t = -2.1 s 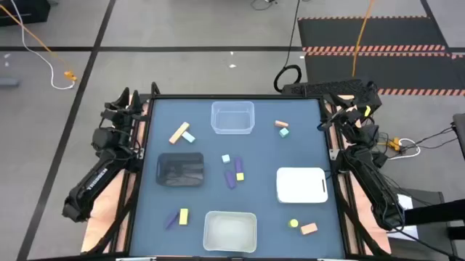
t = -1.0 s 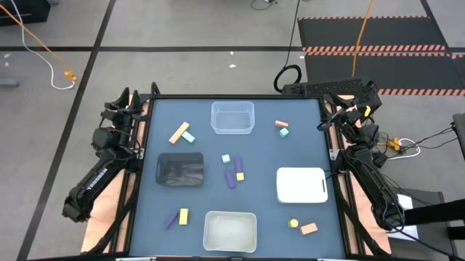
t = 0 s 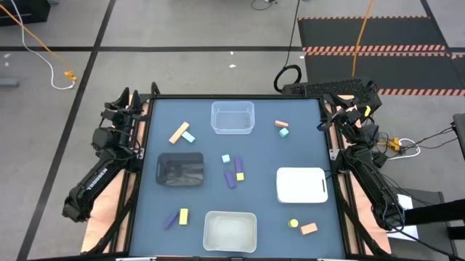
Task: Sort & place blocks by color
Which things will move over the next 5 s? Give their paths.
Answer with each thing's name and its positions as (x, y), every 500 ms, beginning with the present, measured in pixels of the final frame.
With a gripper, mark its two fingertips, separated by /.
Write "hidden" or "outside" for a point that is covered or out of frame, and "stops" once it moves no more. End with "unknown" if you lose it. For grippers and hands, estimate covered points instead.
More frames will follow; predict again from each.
robot's left gripper: (129, 88)/(137, 91) (129, 88)/(137, 91) (129, 88)/(137, 91) (129, 88)/(137, 91) (128, 88)/(137, 91) (122, 87)/(129, 89) (118, 87)/(126, 89) (122, 88)/(127, 94) (160, 80)/(167, 85) (181, 103)/(188, 107) (182, 123)/(188, 129)

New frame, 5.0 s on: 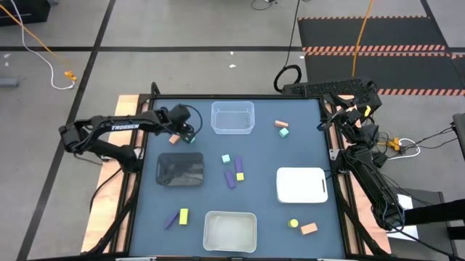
long orange block: (179, 133) (179, 133) (179, 133) (187, 124) (206, 103) (222, 99) (228, 110) (231, 119) stops
robot's left gripper: (182, 123)/(188, 129) (173, 131)/(181, 134) (172, 134)/(183, 140) (177, 136)/(182, 138) (201, 106)/(206, 109) (222, 100)/(226, 104) (224, 114)/(228, 118) (222, 113)/(229, 121) (193, 127)/(202, 130) (188, 137)/(198, 136) (189, 133)/(198, 133)

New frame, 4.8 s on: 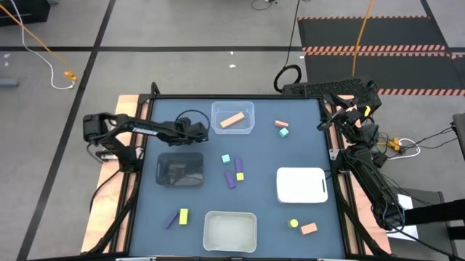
teal rectangular block: hidden hidden hidden hidden (226, 128) (221, 137) (212, 152) (203, 167) (199, 173) stops
robot's left gripper: (189, 136)/(199, 135) (189, 132)/(194, 132) (196, 119)/(201, 120) (224, 112)/(227, 117) (227, 119)/(230, 125) (221, 141)/(224, 146) (201, 161)/(205, 164) (188, 162)/(196, 165) (197, 147)/(205, 151) (204, 124)/(213, 129) (207, 122)/(215, 127)

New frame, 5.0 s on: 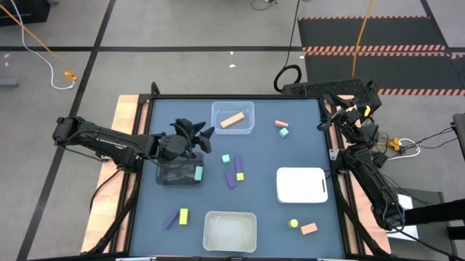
teal cube: (226, 159) (226, 159) (226, 159) hidden hidden hidden hidden hidden (244, 140) (234, 152) (215, 160)
robot's left gripper: (207, 122)/(215, 127) (214, 129)/(221, 139) (225, 139)/(231, 148) (227, 148)/(233, 157) (222, 148)/(229, 157) (221, 150)/(230, 164) (224, 153)/(227, 157) (236, 146)/(239, 151) (242, 135)/(244, 143) (238, 144)/(240, 151) (212, 159)/(215, 164)

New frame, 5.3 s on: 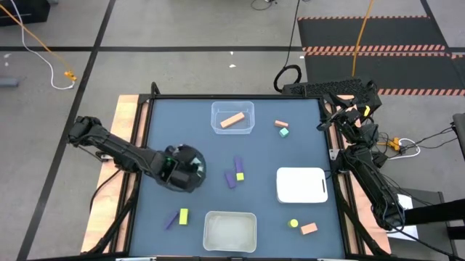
teal cube: (195, 162) (190, 164) (188, 167) stops
purple block: (171, 220) (171, 220) (171, 220) (171, 220) hidden hidden hidden hidden hidden hidden (230, 172)
robot's left gripper: (194, 159)/(199, 163) (186, 162)/(191, 165) (184, 163)/(194, 168) (185, 183)/(193, 188) (172, 218)/(182, 221) (165, 220)/(176, 222) (166, 218)/(176, 221) (170, 219)/(173, 220) (193, 193)/(195, 195) (229, 167)/(231, 170) (235, 167)/(237, 170)

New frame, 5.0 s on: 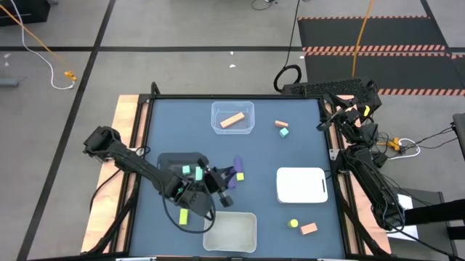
purple block: (230, 172) (230, 193) (230, 214) (230, 222) (229, 222) (230, 222) (238, 233) (240, 238) stops
robot's left gripper: (235, 167)/(237, 170) (241, 203)/(241, 206) (233, 222)/(234, 225) (231, 223)/(232, 226) (232, 221)/(235, 231) (233, 219)/(238, 232) (226, 215)/(234, 227) (192, 205)/(204, 212) (178, 210)/(192, 214) (183, 212)/(189, 214) (182, 208)/(188, 210)

